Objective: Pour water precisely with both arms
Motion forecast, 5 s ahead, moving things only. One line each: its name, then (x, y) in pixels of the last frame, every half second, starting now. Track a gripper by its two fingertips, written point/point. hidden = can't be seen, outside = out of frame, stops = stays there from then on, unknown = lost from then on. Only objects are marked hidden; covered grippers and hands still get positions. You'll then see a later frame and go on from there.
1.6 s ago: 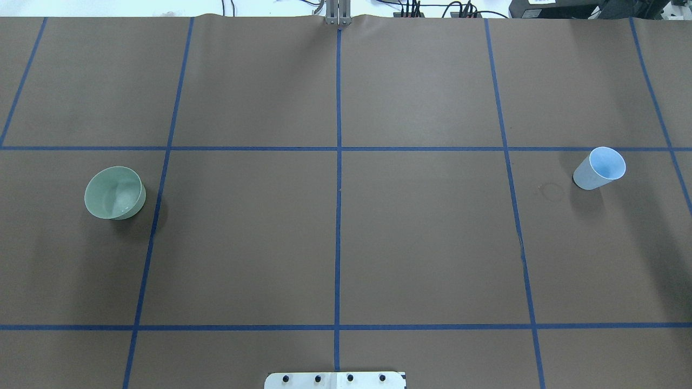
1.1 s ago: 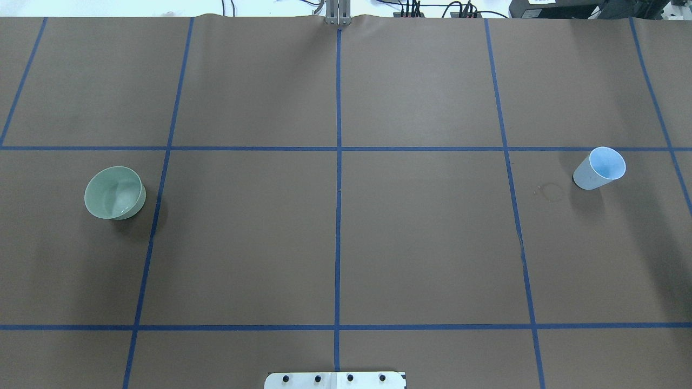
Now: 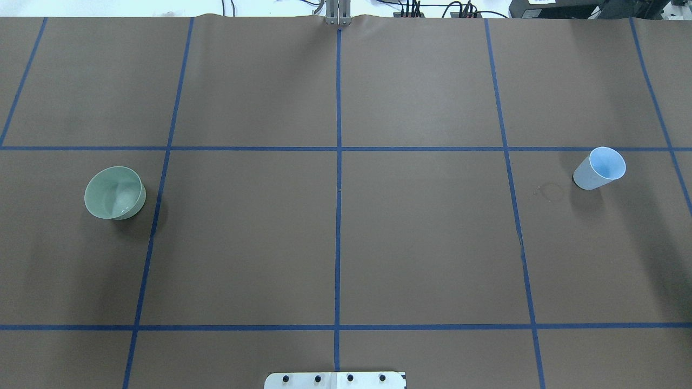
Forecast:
pale green bowl: (115, 193) (115, 193) (115, 193) (115, 193) (115, 193) (115, 193) (117, 193) (151, 185) (227, 168) (327, 173) (343, 183)
robot's left gripper: outside outside outside (31, 181)/(68, 180) (60, 187)/(97, 187) (70, 188)/(104, 189) (82, 195)/(103, 195) (105, 187)/(109, 186) (198, 166)/(199, 166) (301, 176)/(302, 176) (316, 188)/(316, 188)

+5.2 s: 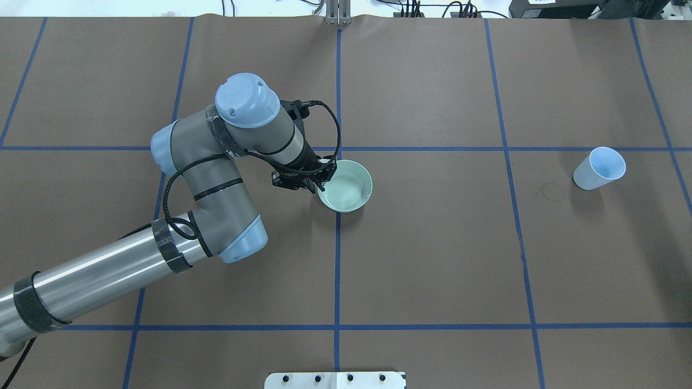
robot's left gripper: (314, 188)/(319, 187) (277, 181)/(315, 171) (252, 185)/(291, 173) (251, 184)/(290, 172) (251, 183)/(291, 171) (249, 184)/(289, 172) stops
robot's right gripper: outside outside (672, 176)/outside (646, 191)/(669, 171) (621, 191)/(645, 170) (611, 187)/(638, 167) (602, 182)/(629, 163) (595, 180)/(621, 162) (590, 179)/(616, 161) (589, 178)/(614, 161) (585, 173)/(604, 160)

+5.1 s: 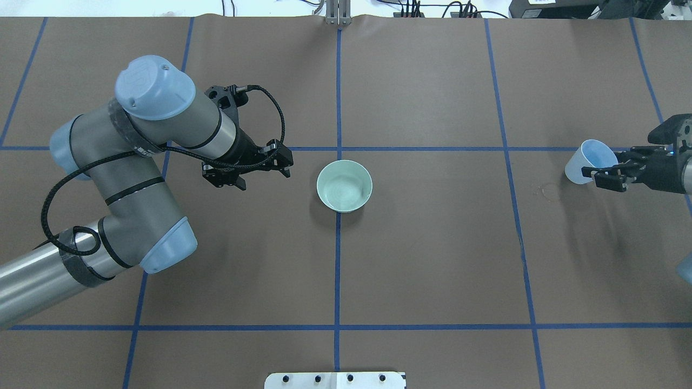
light blue cup: (590, 162) (544, 129) (475, 120) (391, 135) (369, 147) (361, 151) (359, 151) (364, 155) (372, 159) (375, 165) (374, 168)
robot's left gripper: (245, 184)/(285, 172) (220, 170)/(260, 160) (181, 155)/(221, 148) (170, 150)/(210, 145) stops
robot's right gripper: (581, 170)/(600, 156) (530, 133)/(551, 120) (444, 133)/(466, 118) (378, 149)/(403, 131) (360, 165)/(385, 146) (353, 168)/(379, 151) (350, 168)/(376, 151) (353, 173)/(379, 155) (372, 174)/(394, 150) (374, 182)/(391, 156) (365, 188)/(378, 160)

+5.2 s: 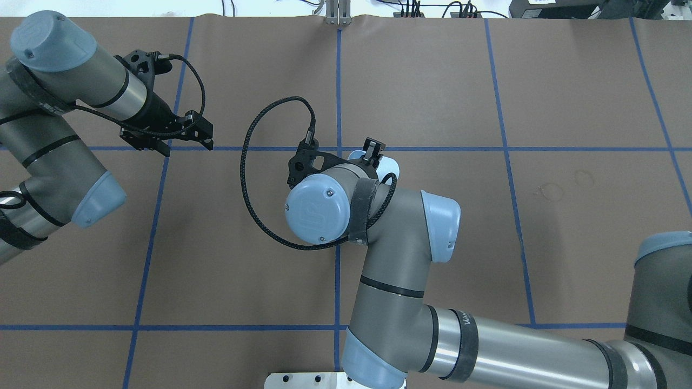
light blue cup: (374, 169) (372, 166) (372, 162) (372, 160) (372, 158) (372, 156) (376, 151) (386, 144) (414, 148) (479, 138) (532, 132)
robot's right gripper: (366, 186)/(377, 157) (365, 183)/(372, 153) (369, 179)/(368, 148) (371, 176)/(366, 145) (372, 173)/(364, 144) (373, 172)/(363, 142) (370, 167)/(361, 136) (382, 162)/(383, 129) (413, 161)/(428, 133) (466, 149)/(490, 126) (530, 147)/(555, 128)

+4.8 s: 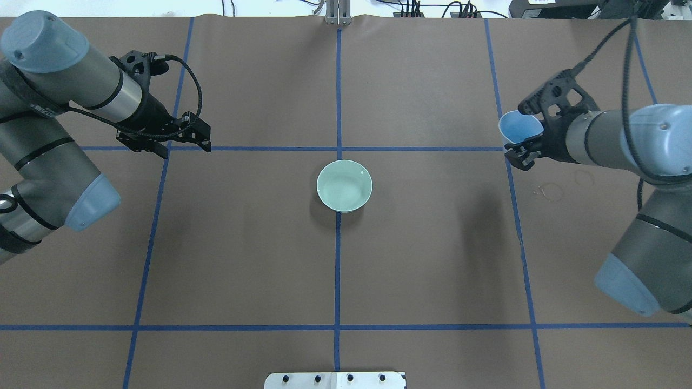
light blue cup: (520, 132) (552, 133) (601, 126) (602, 126) (596, 132) (596, 141) (590, 152) (585, 158) (582, 161) stops
robot's right gripper: (508, 148)/(534, 127) (561, 142)/(586, 124) (590, 137)/(613, 121) (590, 136)/(612, 121) (584, 141)/(604, 126) (590, 150)/(609, 136) (581, 161)/(599, 146) (575, 171)/(592, 155) (573, 172)/(591, 156) (572, 176)/(596, 154) (572, 174)/(596, 152)

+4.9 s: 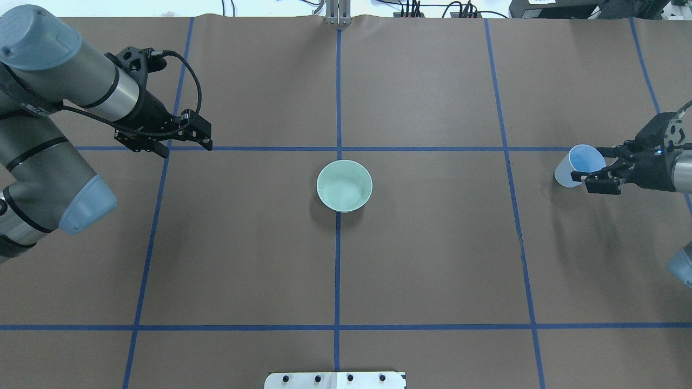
pale green bowl: (345, 186) (345, 186) (345, 186) (345, 186) (345, 186) (345, 186) (345, 186) (323, 182) (290, 177) (258, 171) (149, 178)
robot's left gripper: (168, 153)/(208, 147) (168, 154)/(208, 147) (168, 154)/(208, 147) (171, 155)/(212, 147) (230, 173)/(272, 166) (287, 183)/(327, 177) (298, 187)/(333, 182) (307, 191)/(327, 188) (314, 179)/(315, 179) (239, 172)/(240, 171) (122, 178)/(123, 178)
robot's right gripper: (572, 175)/(595, 153) (585, 174)/(605, 152) (598, 168)/(618, 147) (630, 144)/(655, 127) (672, 125)/outside (684, 131)/outside (689, 136)/outside (688, 138)/outside stops

